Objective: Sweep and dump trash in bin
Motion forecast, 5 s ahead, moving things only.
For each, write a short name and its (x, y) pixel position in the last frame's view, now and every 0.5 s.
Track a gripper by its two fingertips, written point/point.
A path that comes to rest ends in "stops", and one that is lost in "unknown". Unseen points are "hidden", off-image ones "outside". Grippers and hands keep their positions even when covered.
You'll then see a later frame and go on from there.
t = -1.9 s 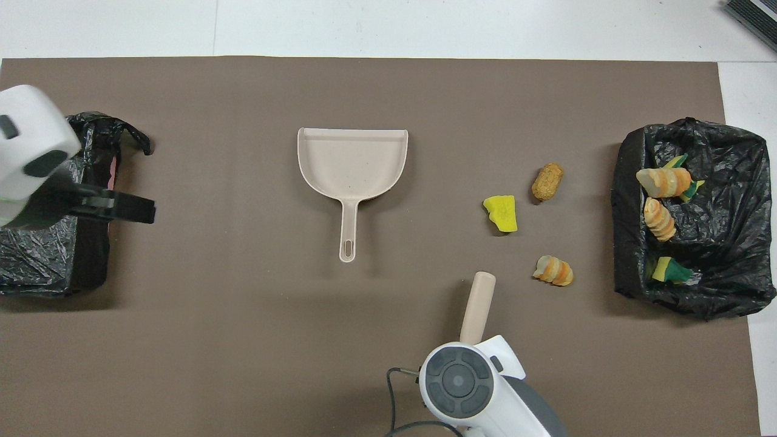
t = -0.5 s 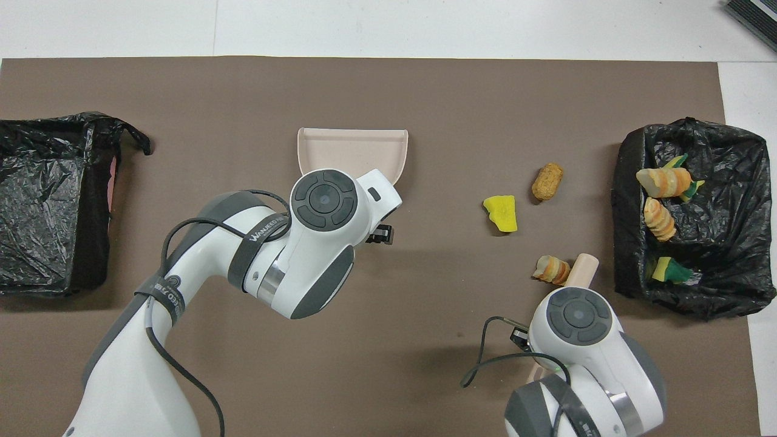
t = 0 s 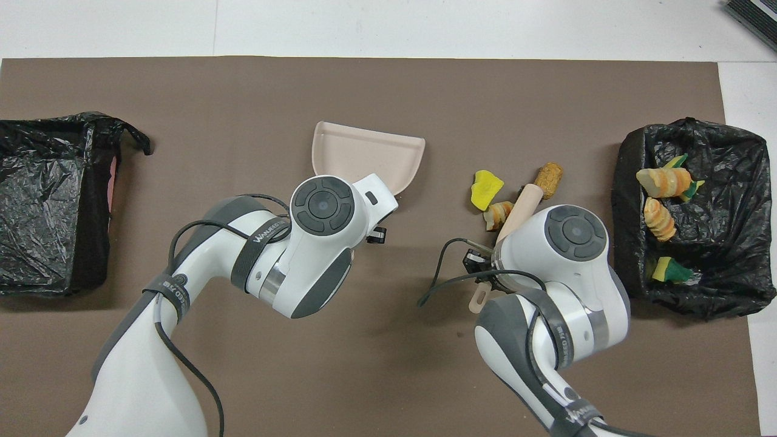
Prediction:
beige dustpan: (365, 171) (350, 154) (327, 164) (336, 183) (348, 198) (355, 209) stops
beige hand brush: (507, 244) (476, 222) (489, 194) (520, 189) (572, 192) (556, 204) (526, 210) (464, 219) (439, 224) (406, 239) (375, 260)
yellow and green sponge piece: (486, 188) (472, 176) (472, 176) (472, 176) (472, 176) (472, 176) (468, 176) (405, 169) (382, 173) (362, 179) (355, 180)
brown nugget: (546, 181) (546, 181) hidden hidden (546, 181) (527, 185) (501, 188) (435, 194) (412, 197) (380, 205) (340, 215)
striped bread piece: (499, 215) (475, 203) (475, 203) (475, 203) (475, 203) (475, 203) (469, 204) (409, 219) (393, 226) (380, 237) (361, 242)
robot's left gripper: (359, 235)/(343, 232) (331, 213)/(316, 208) (288, 222)/(275, 212) (276, 226)/(270, 212) (282, 228)/(278, 212) (288, 231)/(285, 215) stops
robot's right gripper: (489, 283)/(478, 277) (463, 265)/(451, 261) (493, 243)/(480, 241) (563, 234)/(549, 233) (596, 240)/(583, 240) (569, 246)/(557, 247) (516, 253)/(504, 254) (467, 261)/(456, 262) (422, 283)/(409, 285) (391, 301)/(378, 304) (402, 312)/(388, 315)

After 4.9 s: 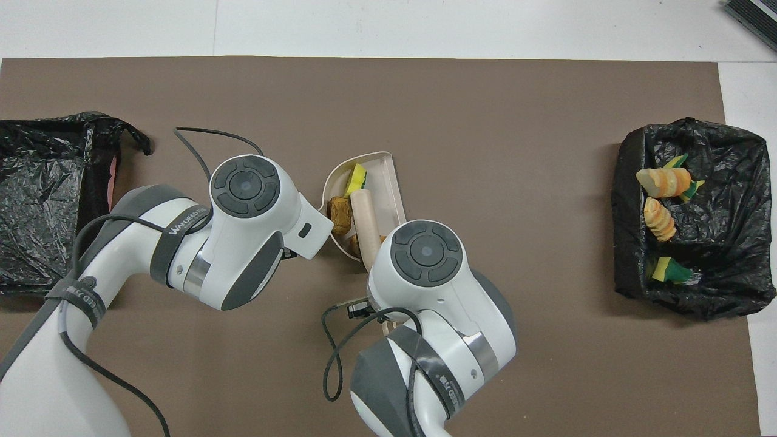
beige dustpan: (357, 211) (349, 206) (338, 200) (318, 188) (258, 167) (195, 153) (86, 178) (15, 198) hidden hidden hidden
beige hand brush: (370, 255) (397, 286) (391, 327) (375, 360) (362, 382) (354, 398) (357, 391) (361, 376) (364, 366) stops
yellow and green sponge piece: (356, 181) (349, 177) (338, 171) (316, 157) (258, 136) (197, 121) (94, 144) hidden (17, 160) (16, 174) (12, 174)
brown nugget: (341, 215) (333, 213) (321, 206) (299, 195) (240, 177) (178, 165) (70, 187) hidden (30, 199) (56, 175) (52, 149)
striped bread piece: (361, 243) (363, 238) (353, 232) (334, 220) (279, 203) (221, 191) (115, 215) (23, 234) (22, 234) (48, 239) (49, 226)
robot's left gripper: (288, 230)/(285, 215) (282, 227)/(280, 211) (266, 219)/(264, 203) (229, 202)/(226, 186) (128, 180)/(126, 162) (7, 195)/(5, 175) outside outside outside outside outside
robot's right gripper: (397, 310)/(384, 314) (417, 339)/(402, 340) (399, 384)/(384, 385) (378, 418)/(364, 418) outside (363, 436)/(350, 436) (369, 422)/(356, 423) (371, 412)/(358, 412) (373, 405)/(351, 404) (396, 372)/(346, 365) (465, 336)/(407, 323)

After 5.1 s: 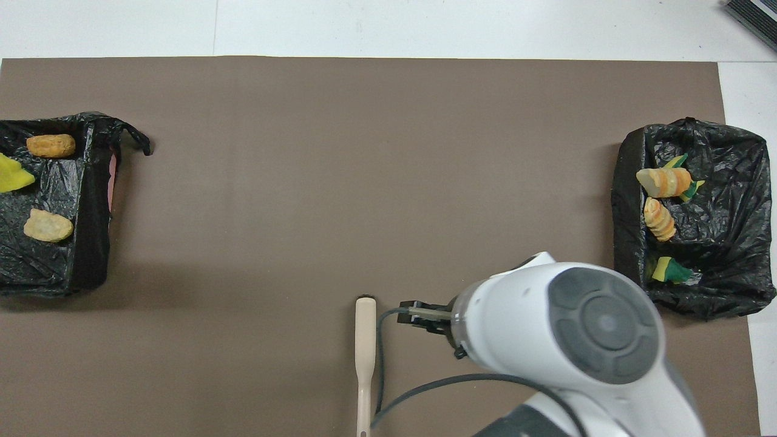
beige dustpan: hidden hidden (51, 143) (151, 144) (185, 149) (261, 164) (324, 159) (348, 158) (355, 167) (352, 177) (352, 177)
robot's left gripper: outside outside outside (71, 181)/(63, 163) (143, 197)/(132, 182) (224, 216)/(211, 205) (306, 225)/(291, 220) (354, 229)/(338, 228) (361, 234)/(345, 234) (356, 228)/(322, 229) (290, 183)/(242, 189)
robot's right gripper: (480, 328)/(421, 315) (586, 295)/(525, 273) (684, 253)/(616, 238) (715, 232)/(646, 216) (735, 210)/(663, 196) (735, 205)/(663, 191) stops

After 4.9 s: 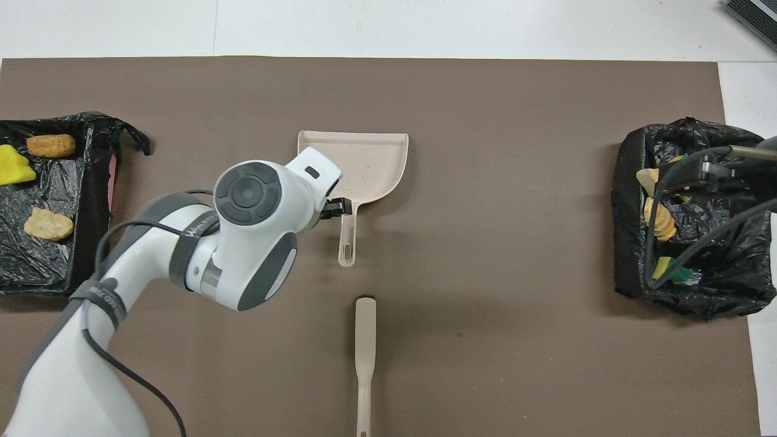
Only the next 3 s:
robot's left gripper: (311, 193)/(265, 199) (177, 161)/(122, 159) (80, 185)/(17, 180) (62, 206)/outside (46, 213)/outside stops

